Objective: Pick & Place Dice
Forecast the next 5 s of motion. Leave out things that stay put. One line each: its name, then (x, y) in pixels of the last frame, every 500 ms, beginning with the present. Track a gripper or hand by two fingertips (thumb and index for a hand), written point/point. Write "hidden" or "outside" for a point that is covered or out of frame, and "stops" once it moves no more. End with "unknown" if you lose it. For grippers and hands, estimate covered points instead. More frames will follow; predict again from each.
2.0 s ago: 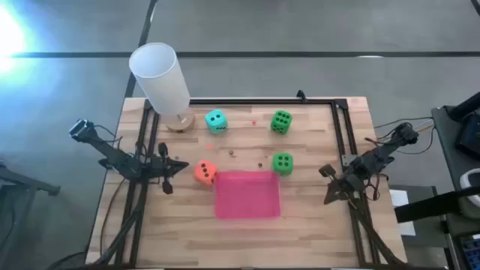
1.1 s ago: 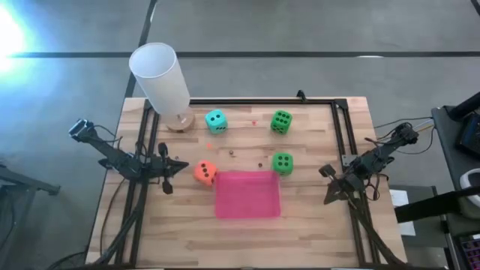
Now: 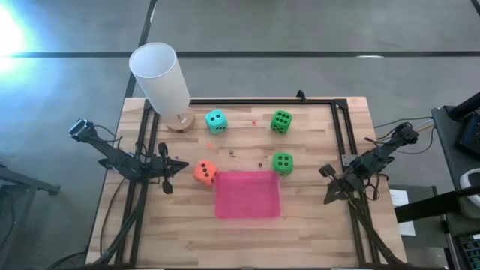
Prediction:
robot's right gripper: (324, 204)/(324, 204) (324, 204)/(324, 204) (319, 196)/(319, 196) (329, 178)/(329, 178) (337, 148)/(337, 148) (354, 119)/(354, 119) (350, 108)/(350, 108) (333, 127)/(333, 127) (321, 146)/(321, 146) (305, 165)/(305, 165) (292, 159)/(292, 159)

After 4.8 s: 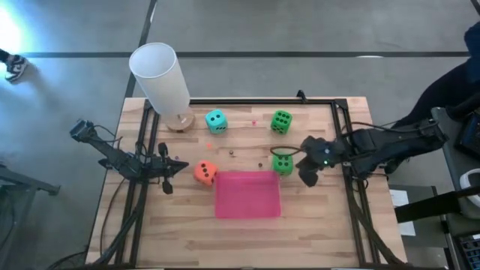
human hand: outside outside outside (478, 78)/(473, 84) (469, 117)/(463, 121) (475, 131)/(468, 135) outside outside outside (478, 125)/(475, 133) (473, 130)/(467, 137)
robot's right gripper: (296, 165)/(296, 165) (287, 158)/(287, 158) (282, 163)/(285, 158) (281, 164)/(285, 158) (280, 165)/(285, 157) (280, 168)/(287, 152) (284, 171)/(286, 153) stops

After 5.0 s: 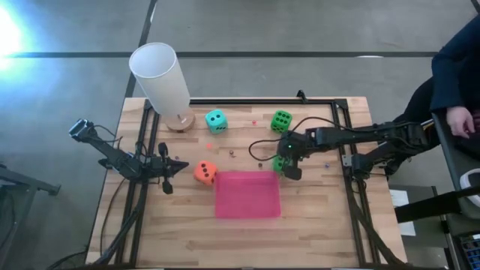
green foam die: (282, 164) (282, 164) (283, 164) (283, 164) (283, 164) (283, 164) (284, 163) (284, 162) (284, 156) (277, 157) (267, 175)
human hand: (473, 130)/(467, 137) (472, 132)/(467, 138) (471, 134)/(466, 139) (467, 137)/(461, 141) (467, 139)/(459, 145) (472, 135)/(459, 142) (475, 127)/(464, 134) (478, 119)/(473, 127) (478, 114)/(478, 123) outside outside
robot's right gripper: (281, 170)/(283, 153) (282, 170)/(283, 153) (282, 170)/(284, 153) (283, 172)/(285, 155) (283, 173)/(285, 156) (283, 173)/(285, 156) (283, 173)/(285, 156) (283, 172)/(285, 157) (285, 164)/(287, 149) (278, 167)/(280, 149) (269, 185)/(269, 167)

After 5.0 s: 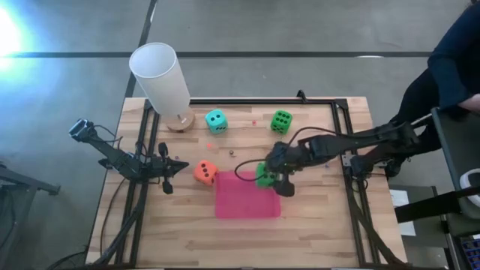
green foam die: (267, 175) (265, 179) (263, 184) (265, 188) stops
robot's left gripper: (189, 164)/(189, 164) (189, 164)/(189, 164) (189, 164)/(189, 165) (189, 164)/(189, 164) (189, 164)/(189, 164) (189, 164)/(189, 165) (189, 164)/(189, 164) (183, 160)/(183, 160) (188, 166)/(188, 166) (195, 176)/(195, 176) (200, 174)/(200, 174)
robot's right gripper: (269, 185)/(269, 167) (265, 190)/(265, 172) (264, 192)/(264, 173) (263, 190)/(263, 170) (262, 177)/(264, 156) (269, 166)/(271, 145) (270, 164)/(273, 143) stops

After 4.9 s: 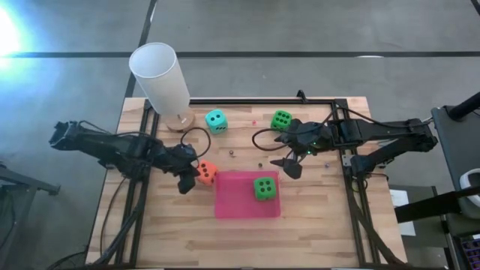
robot's left gripper: (200, 174)/(200, 174) (201, 174)/(201, 174) (201, 171)/(202, 174) (200, 165)/(204, 174) (202, 163)/(208, 174) (200, 167)/(208, 176) (196, 167)/(206, 176) (195, 162)/(206, 168) (195, 161)/(207, 167) (197, 162)/(210, 168) (198, 160)/(214, 169)

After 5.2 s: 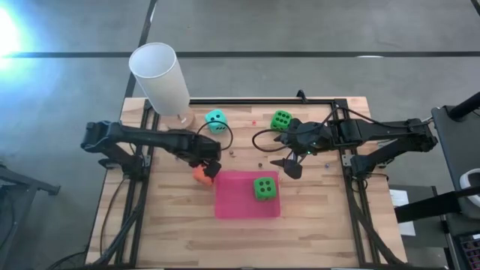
robot's left gripper: (194, 159)/(210, 169) (198, 167)/(213, 177) (191, 166)/(206, 177) (189, 165)/(203, 175) (189, 166)/(204, 177) (189, 166)/(203, 177) (189, 165)/(203, 175) (188, 164)/(203, 174) (189, 165)/(203, 174) (190, 163)/(203, 172) (193, 160)/(206, 170)

